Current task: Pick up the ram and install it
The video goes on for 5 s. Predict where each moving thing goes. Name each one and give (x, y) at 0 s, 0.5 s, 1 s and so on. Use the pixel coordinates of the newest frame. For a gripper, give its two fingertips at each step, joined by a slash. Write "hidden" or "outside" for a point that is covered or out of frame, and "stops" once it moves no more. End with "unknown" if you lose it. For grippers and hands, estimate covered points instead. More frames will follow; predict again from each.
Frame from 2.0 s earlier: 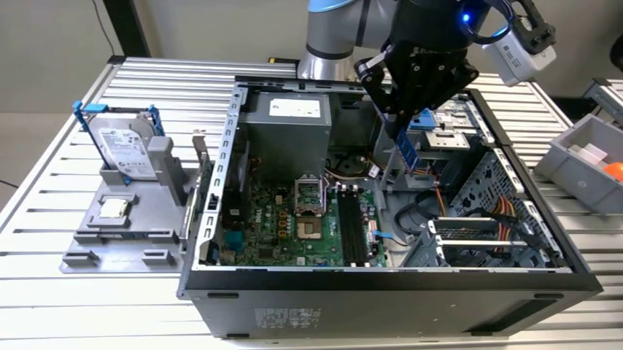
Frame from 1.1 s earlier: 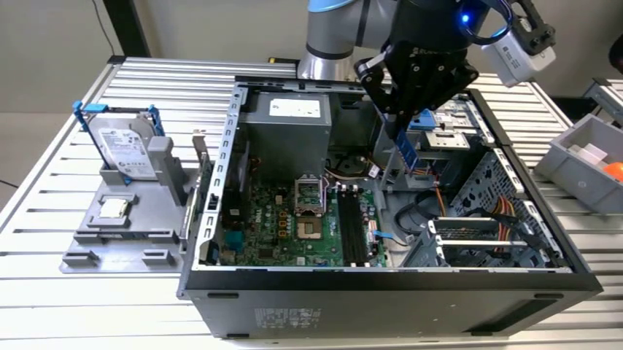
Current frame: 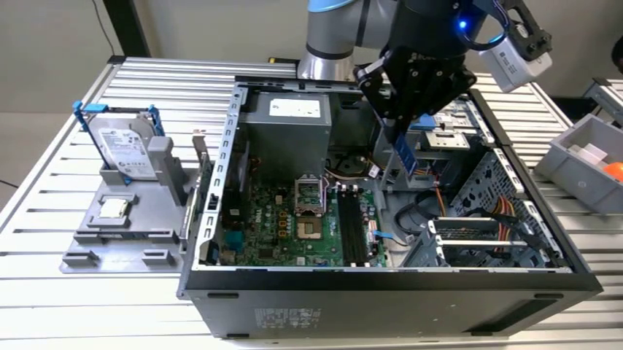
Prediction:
blue RAM stick: (405, 154) (404, 155) (404, 156) (403, 157) (402, 158) (402, 159) (400, 160) stops
gripper: (393, 138)/(393, 138) (393, 140)/(393, 140) (392, 141)/(392, 141) (392, 141)/(392, 141) (391, 142)/(391, 142) (390, 144)/(390, 144) (389, 145)/(389, 145) stops

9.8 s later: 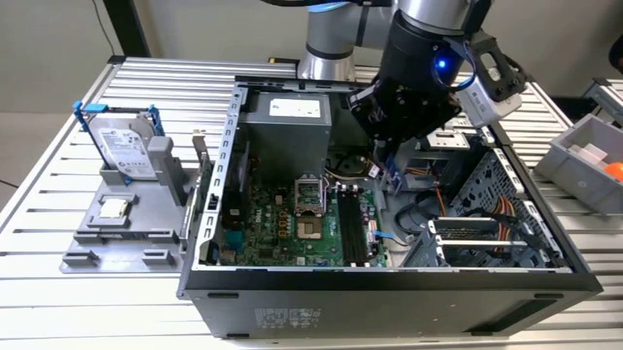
blue RAM stick: (392, 172) (391, 175) (390, 176) (389, 178) (388, 179) (387, 180) (386, 181) (386, 182) (385, 183) (384, 186) (382, 188)
gripper: (384, 157)/(384, 157) (383, 160)/(383, 160) (382, 162)/(382, 162) (382, 162)/(382, 162) (381, 164)/(381, 164) (381, 166)/(381, 166) (380, 167)/(380, 167) (380, 168)/(380, 168) (380, 169)/(380, 169) (379, 171)/(379, 171) (378, 174)/(378, 174)

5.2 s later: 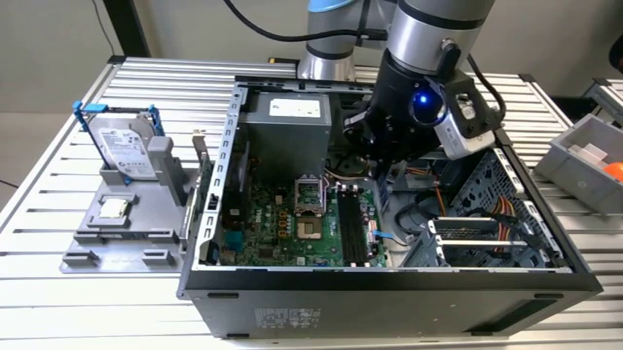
blue RAM stick: (382, 189) (380, 192) (379, 196) (378, 199) (376, 201) (376, 202) (375, 204) (375, 206) stops
gripper: (378, 176)/(378, 176) (377, 179)/(377, 179) (375, 183)/(375, 183) (374, 186)/(374, 186) (373, 187)/(373, 187) (373, 189)/(373, 189) (372, 191)/(372, 191) (372, 193)/(372, 193) stops

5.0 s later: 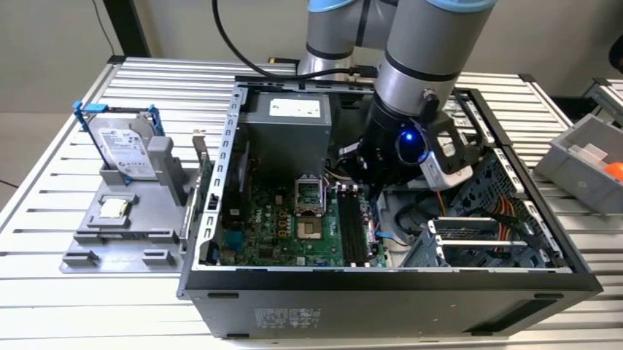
blue RAM stick: (374, 209) (373, 211) (373, 212) (372, 214) (372, 216) (371, 218) (370, 221) (369, 224) stops
gripper: (371, 197)/(371, 197) (371, 198)/(371, 198) (371, 199)/(371, 199) (371, 201)/(371, 201) (370, 204)/(370, 204) (369, 207)/(369, 207) (368, 209)/(368, 209) (368, 212)/(368, 212) (367, 214)/(367, 214) stops

